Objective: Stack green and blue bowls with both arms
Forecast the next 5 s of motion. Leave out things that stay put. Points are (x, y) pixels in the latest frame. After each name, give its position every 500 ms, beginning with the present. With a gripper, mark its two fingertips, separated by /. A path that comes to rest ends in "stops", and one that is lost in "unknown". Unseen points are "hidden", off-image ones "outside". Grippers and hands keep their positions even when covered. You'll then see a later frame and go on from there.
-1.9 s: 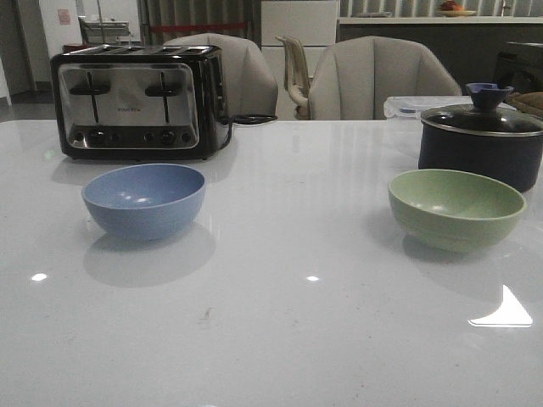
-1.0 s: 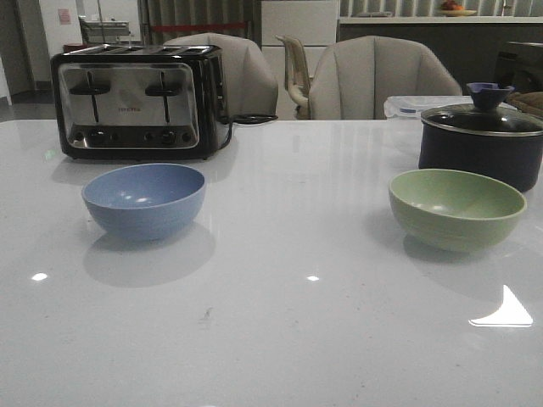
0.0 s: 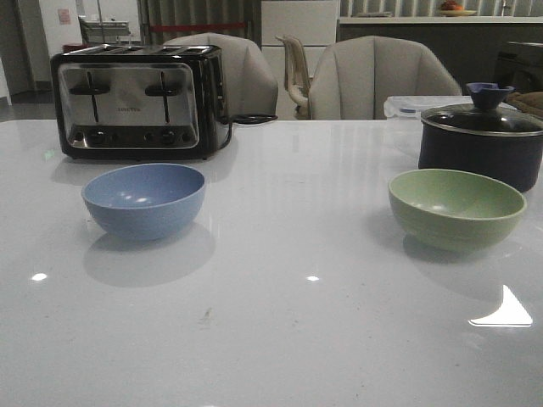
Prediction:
green bowl: (456, 210) (456, 210) (456, 210) (455, 209) (453, 204) (410, 206) (310, 216) (291, 240) stops
robot's right gripper: outside outside outside (484, 197)/(538, 196) (488, 218)/(512, 218) (471, 169)/(489, 168) (342, 190)/(358, 189) (317, 232)/(350, 226) (333, 136)/(372, 129) (509, 106)/outside outside

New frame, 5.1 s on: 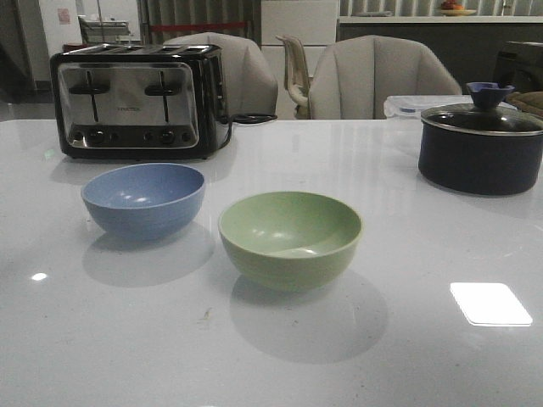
blue bowl: (143, 201) (143, 201) (147, 202) (178, 147) (210, 92) (247, 137) (285, 208) (288, 213) stops
robot's left gripper: outside/(6, 102) (71, 168)/(115, 176) (110, 203)/(142, 209) (108, 179)/(119, 181) (139, 59)/(151, 61) (243, 156)/(254, 159) (238, 183)/(276, 191) (161, 45)/(209, 49) outside outside outside

